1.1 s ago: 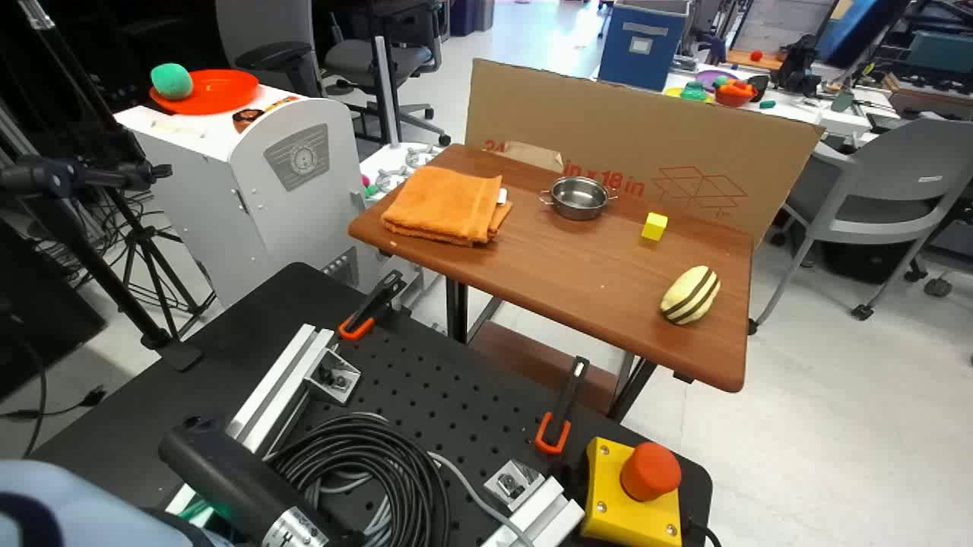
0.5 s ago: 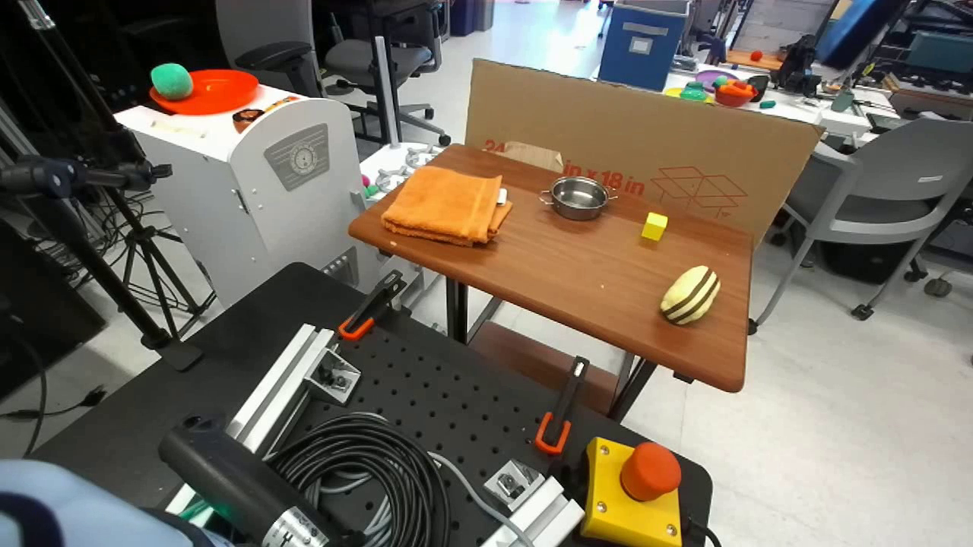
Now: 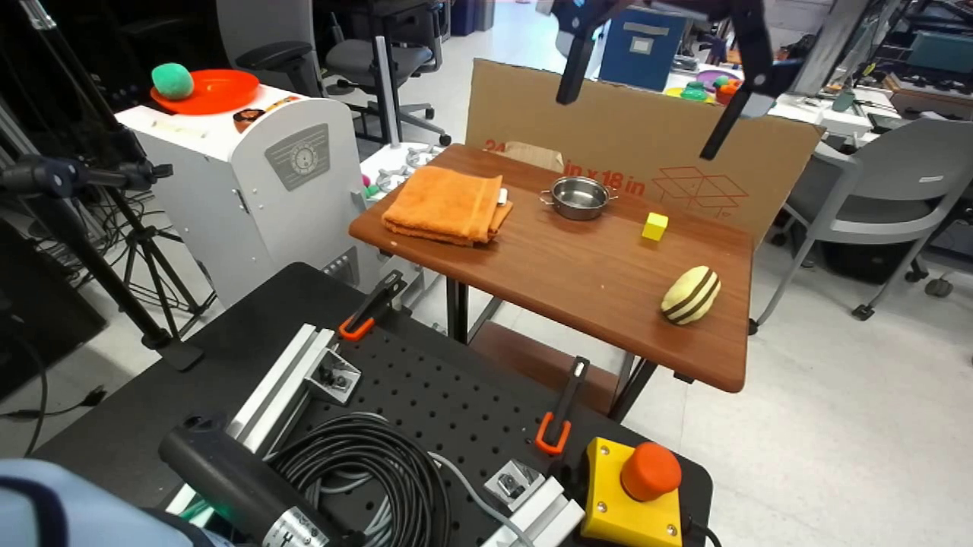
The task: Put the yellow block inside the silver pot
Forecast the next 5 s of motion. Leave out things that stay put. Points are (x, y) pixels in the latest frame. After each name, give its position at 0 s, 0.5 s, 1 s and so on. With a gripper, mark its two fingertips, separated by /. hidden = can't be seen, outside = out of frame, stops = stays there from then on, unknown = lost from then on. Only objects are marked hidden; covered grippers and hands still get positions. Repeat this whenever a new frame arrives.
yellow block: (654, 226) (654, 226) (654, 226) (654, 226) (654, 226) (648, 211) (639, 185) (622, 166) (583, 176) (569, 195) (566, 198)
gripper: (706, 155)/(575, 108) (707, 188)/(613, 160) (729, 198)/(658, 176) (715, 222)/(659, 201) (691, 227)/(639, 207) (666, 235)/(632, 222) (656, 223)/(639, 216) (627, 169)/(610, 163) (589, 189)/(573, 183) (576, 209)/(560, 202) (593, 200)/(554, 185)

